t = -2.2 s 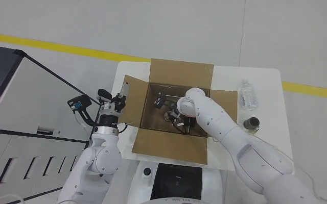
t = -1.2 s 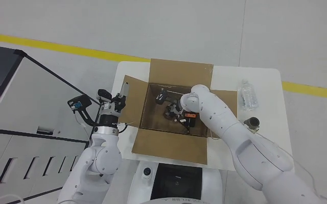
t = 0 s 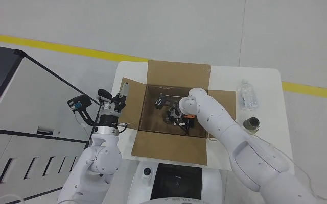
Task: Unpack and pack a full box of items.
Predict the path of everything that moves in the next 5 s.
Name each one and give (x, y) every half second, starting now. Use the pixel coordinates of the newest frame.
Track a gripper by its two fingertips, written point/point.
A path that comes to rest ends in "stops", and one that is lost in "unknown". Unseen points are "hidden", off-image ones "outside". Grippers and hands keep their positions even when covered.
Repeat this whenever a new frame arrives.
round metal flange: (168, 118) (169, 118) (169, 116) (171, 105) (173, 99) (174, 100) (191, 93) (235, 99) (247, 104) (258, 112) (272, 122)
robot's right gripper: (166, 121)/(169, 116) (166, 121)/(168, 117) (164, 119)/(166, 116) (166, 104)/(168, 102) (173, 104)/(175, 100) (173, 106)/(175, 103) (180, 93)/(182, 88) (236, 94)/(240, 91) (244, 104)/(248, 101) (268, 107)/(272, 104) (268, 119)/(272, 116)

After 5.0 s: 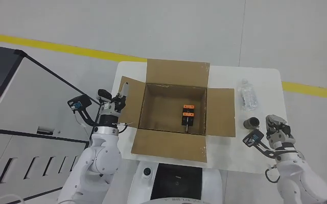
round metal flange: (272, 122) (261, 130) (251, 139) (248, 142) (246, 140) (245, 137) stops
robot's right gripper: (268, 119)/(272, 116) (252, 139)/(254, 136) (247, 139)/(248, 136) (245, 141)/(246, 138) (243, 145)/(248, 135) (243, 142)/(248, 132) (242, 145)/(247, 135) (247, 137)/(253, 127) (277, 104)/(296, 92) (206, 110)/(212, 90) (203, 116)/(211, 81)

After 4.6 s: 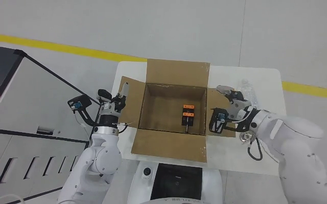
black and orange vise: (188, 117) (188, 117) (188, 117) (188, 117) (188, 117) (188, 117) (188, 117) (188, 117) (187, 117) (183, 115) (176, 108)
robot's right gripper: (211, 111)/(220, 85) (196, 112)/(204, 78) (182, 115)/(181, 102) (185, 112)/(183, 100) (181, 113)/(178, 94) (181, 117)/(178, 92) (179, 111)/(179, 103) (184, 111)/(184, 102) (185, 112)/(186, 104) (180, 108)/(180, 107) (169, 97)/(168, 96)

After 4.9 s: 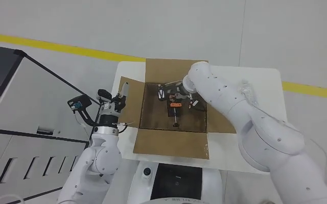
open cardboard box: (174, 109) (175, 113) (176, 117) (176, 121) stops
black and orange vise: (175, 107) (181, 113) (192, 109) (209, 89) (250, 80) (282, 81) (288, 82) stops
robot's right gripper: (170, 99)/(170, 98) (171, 97)/(170, 96) (180, 106)/(180, 105) (187, 84)/(187, 83) (283, 69)/(284, 67) (283, 67)/(285, 65) (298, 71)/(300, 70) stops

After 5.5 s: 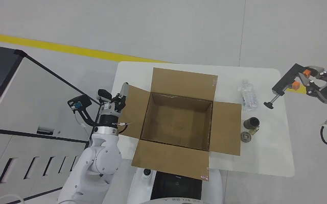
black and orange vise: (289, 82) (286, 84) (291, 103) (281, 134) (272, 147) (264, 150) (257, 151) (254, 151) stops
robot's right gripper: (298, 71)/(300, 70) (295, 73)/(297, 72) (298, 94)/(299, 93) (284, 140)/(285, 140) (280, 140)/(280, 139) (268, 146)/(268, 146) (263, 145)/(264, 145) (258, 146)/(264, 144) (273, 130)/(278, 128) (279, 78)/(284, 77) (265, 77)/(275, 76)

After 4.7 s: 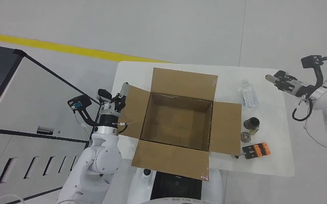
clear plastic bottle: (248, 95) (248, 95) (248, 95) (248, 95) (248, 95) (248, 95) (249, 95) (249, 95) (248, 95) (248, 93) (253, 78)
robot's right gripper: (265, 76)/(274, 75) (262, 77)/(277, 77) (250, 89)/(271, 91) (253, 87)/(276, 90) (252, 87)/(275, 90) (240, 86)/(268, 86) (236, 95)/(262, 94) (235, 98)/(261, 98) (235, 101)/(259, 101) (238, 101)/(253, 101) (236, 90)/(248, 93)

